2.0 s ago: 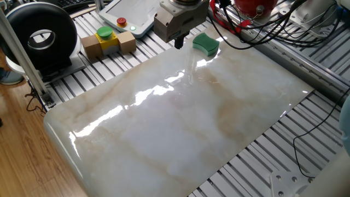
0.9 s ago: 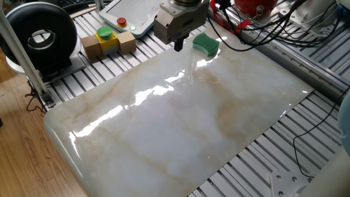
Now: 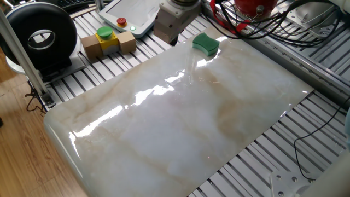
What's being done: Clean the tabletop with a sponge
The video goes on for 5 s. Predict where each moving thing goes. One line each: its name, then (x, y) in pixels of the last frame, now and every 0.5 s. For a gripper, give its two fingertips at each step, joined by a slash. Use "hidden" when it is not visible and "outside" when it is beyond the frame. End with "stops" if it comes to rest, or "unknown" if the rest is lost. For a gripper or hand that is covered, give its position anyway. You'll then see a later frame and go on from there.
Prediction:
gripper: (172, 41)/(174, 40) (172, 45)/(173, 43) (173, 48)/(175, 47) (176, 50)/(177, 49) (187, 48)/(188, 47) (190, 50)/(192, 49) (188, 53)/(190, 52) (189, 54)/(190, 54) (188, 54)/(190, 53) (192, 52)/(193, 51) (196, 41)/(197, 40)

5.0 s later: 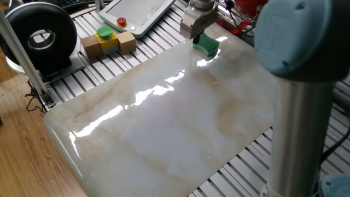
gripper: (196, 42)/(197, 41) (209, 34)/(210, 33) (203, 36)/(211, 30) (201, 41)/(213, 31) (199, 43)/(211, 33) (198, 44)/(211, 35) (199, 45)/(213, 36) (202, 45)/(212, 37) (202, 45)/(211, 38) (201, 46)/(210, 38) (202, 45)/(209, 40)

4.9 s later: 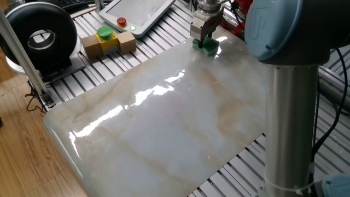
green sponge: (206, 45) (206, 44) (205, 43) (204, 42) (200, 46) (198, 55) (197, 61) (198, 65) (199, 67) stops
gripper: (202, 45)/(209, 40) (205, 41)/(206, 41) (204, 40)/(205, 40) (203, 39)/(204, 39) (199, 45)/(200, 44) (197, 53)/(199, 53) (196, 57)/(197, 57) (198, 61)/(199, 60) (199, 63)/(200, 63) (198, 64)/(199, 63) (197, 66)/(198, 65)

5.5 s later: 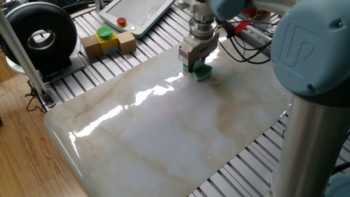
green sponge: (197, 70) (195, 71) (191, 72) (190, 72) (189, 73) (188, 73) (185, 74) (180, 76) (177, 78) stops
gripper: (197, 67)/(198, 66) (194, 68)/(195, 67) (191, 69)/(192, 68) (189, 70)/(191, 69) (188, 70)/(189, 69) (186, 71)/(188, 70) (183, 72)/(184, 71) (178, 73)/(180, 73) (175, 75)/(176, 74) stops

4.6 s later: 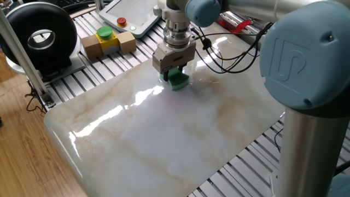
green sponge: (174, 79) (175, 78) (177, 74) (178, 70) (178, 70) (176, 71) (173, 73) (166, 77) (158, 81) (151, 84) (149, 83)
gripper: (173, 76)/(174, 75) (174, 75)/(175, 74) (175, 72)/(177, 71) (177, 67)/(178, 66) (176, 67)/(178, 66) (176, 68)/(177, 67) (170, 72)/(172, 71) (166, 74)/(168, 73) (156, 78)/(158, 77) (149, 82)/(150, 81) (149, 79)/(151, 78)

